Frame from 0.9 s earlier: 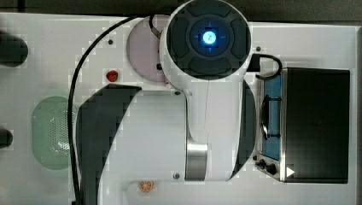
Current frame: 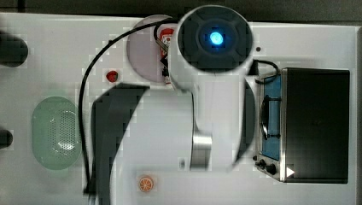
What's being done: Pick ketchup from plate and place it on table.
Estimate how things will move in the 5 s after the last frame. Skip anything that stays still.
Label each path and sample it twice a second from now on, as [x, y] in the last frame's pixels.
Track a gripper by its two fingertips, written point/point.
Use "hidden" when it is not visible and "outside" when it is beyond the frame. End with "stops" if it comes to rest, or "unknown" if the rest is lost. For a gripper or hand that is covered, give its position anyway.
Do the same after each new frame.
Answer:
robot gripper: [180, 68]/[218, 68] [172, 58]/[204, 58] [166, 52]/[194, 52] [163, 49]/[189, 49] [161, 49]/[184, 49] [162, 50]/[182, 50] [165, 49]/[183, 49] [172, 45]/[191, 45] [180, 39]/[203, 39] [197, 69]/[217, 74] [203, 93]/[221, 100]

